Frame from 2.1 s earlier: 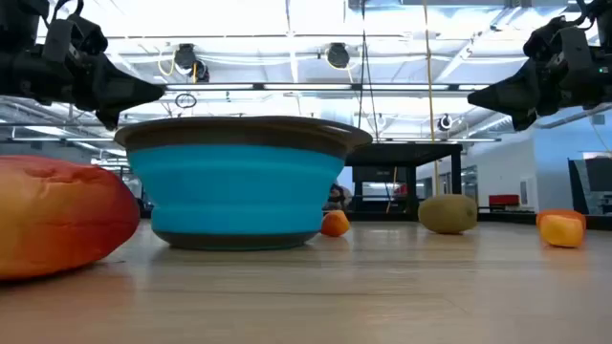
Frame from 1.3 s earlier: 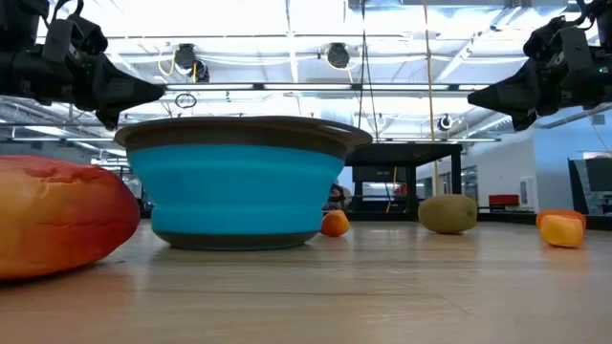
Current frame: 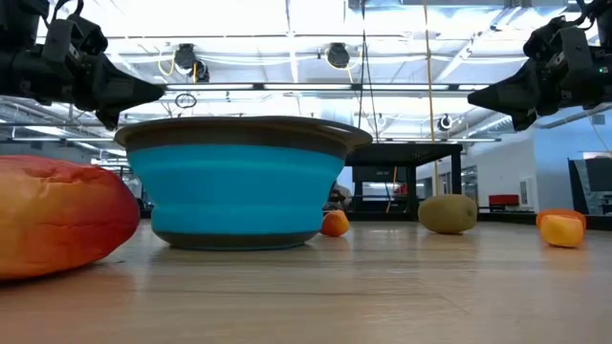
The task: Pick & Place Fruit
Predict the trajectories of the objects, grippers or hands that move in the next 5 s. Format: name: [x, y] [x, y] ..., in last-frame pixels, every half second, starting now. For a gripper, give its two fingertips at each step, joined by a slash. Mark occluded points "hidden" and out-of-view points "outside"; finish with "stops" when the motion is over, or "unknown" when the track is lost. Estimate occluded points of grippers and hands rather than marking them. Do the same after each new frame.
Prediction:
robot's right gripper: [469, 113]/[469, 113] [466, 88]/[466, 88] [466, 71]/[466, 71] [469, 62]/[469, 62] [446, 46]/[446, 46] [408, 35]/[408, 35] [393, 60]/[393, 60] [372, 75]/[372, 75] [349, 90]/[349, 91] [302, 81]/[302, 88] [289, 80]/[291, 97]

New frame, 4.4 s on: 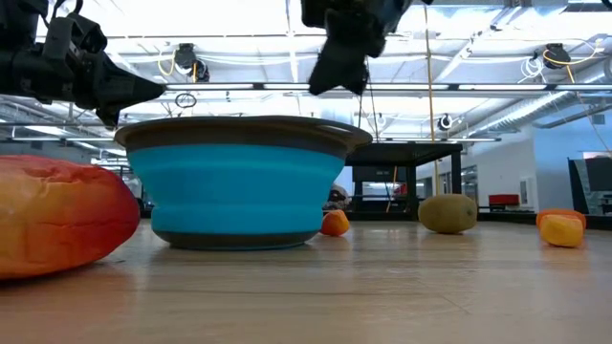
blue collapsible colander: [241, 181] [241, 181] [241, 181] [241, 181] [241, 181] [243, 180] [248, 177] [270, 96] [304, 6] [305, 2] [270, 8]
robot's left gripper: [164, 92]/[164, 91] [164, 92]/[164, 91] [164, 92]/[164, 91] [164, 92]/[164, 91] [164, 92]/[164, 91] [164, 91]/[164, 90] [164, 91]/[164, 90] [164, 87]/[164, 86] [165, 77]/[164, 76] stops
robot's right gripper: [314, 83]/[314, 89] [289, 80]/[291, 95] [315, 117]/[321, 130] [329, 145]/[343, 157] [319, 159]/[335, 173] [317, 174]/[328, 185] [309, 173]/[311, 176] [298, 105]/[299, 106] [307, 17]/[307, 18] outside [291, 10]/[292, 11]

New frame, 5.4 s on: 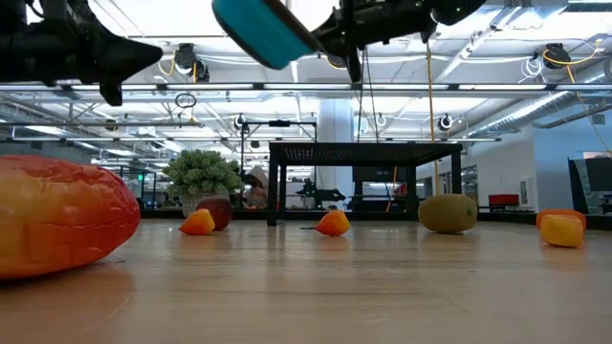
blue collapsible colander: [267, 26] [300, 46] [333, 66] [353, 79] [353, 78] [350, 75] [346, 70] [341, 58] [337, 47] stops
robot's left gripper: [164, 53]/[163, 52] [191, 38]/[191, 37] [260, 20]/[261, 19] [318, 5]/[319, 5] [321, 23]/[323, 22] [313, 41]/[325, 27] [295, 58]/[313, 46] [285, 63]/[302, 53] [284, 60]/[301, 50] [292, 55]/[295, 53] [294, 57]/[294, 57]
robot's right gripper: [303, 40]/[303, 41] [341, 71]/[342, 72] [379, 75]/[379, 76] [382, 73]/[383, 73] [382, 72]/[382, 73] [382, 72]/[383, 73] [376, 61]/[377, 61] [372, 46]/[373, 47] [369, 36]/[370, 37] [363, 29]/[363, 29] [360, 32]/[366, 35]

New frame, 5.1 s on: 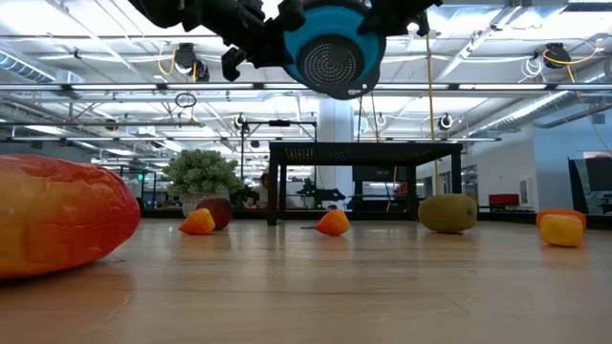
blue collapsible colander: [334, 48] [326, 65] [332, 81] [325, 75] [311, 72] [305, 73] [310, 75] [316, 91] [317, 106] [318, 111] [318, 113]
robot's left gripper: [293, 61]/[293, 61] [288, 80]/[288, 80] [298, 97]/[298, 97] [285, 81]/[285, 81] [274, 81]/[274, 81] [269, 84]/[269, 84] [276, 80]/[276, 80] [280, 96]/[280, 96] [280, 110]/[280, 110] stops
robot's right gripper: [360, 32]/[368, 36] [364, 23]/[378, 30] [388, 15]/[393, 18] [402, 10]/[402, 10] [423, 12]/[423, 12] [438, 20]/[438, 20] [442, 25]/[442, 25] [444, 28]/[444, 28] stops

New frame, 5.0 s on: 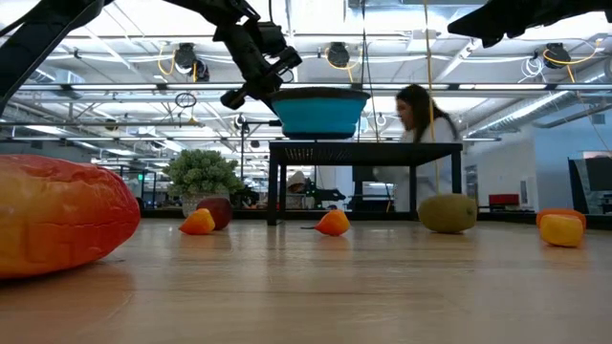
robot's left gripper: [282, 114]/[282, 114] [288, 121]/[289, 121] [285, 123]/[286, 122] [282, 125]/[288, 121] [277, 129]/[289, 122] [271, 131]/[289, 119] [263, 127]/[277, 118] [248, 98]/[261, 88] [205, 52]/[220, 43] [208, 14]/outside outside

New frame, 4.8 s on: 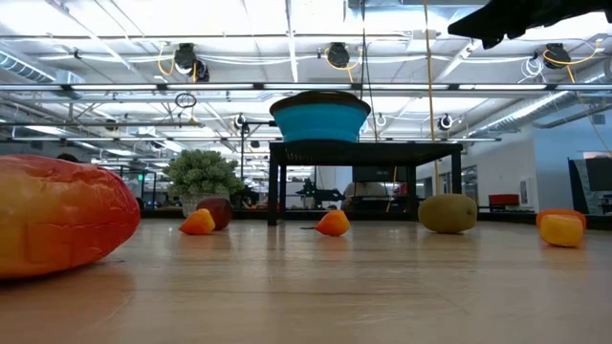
robot's left gripper: outside outside outside outside [104, 43]/[161, 30] [58, 69]/[128, 62] [27, 97]/[159, 81] [2, 137]/[143, 125] outside/[142, 181] outside/[131, 223] outside/[114, 226]
robot's right gripper: [448, 31]/[448, 31] [455, 36]/[455, 36] [477, 26]/[477, 26] [485, 43]/[485, 43] stops

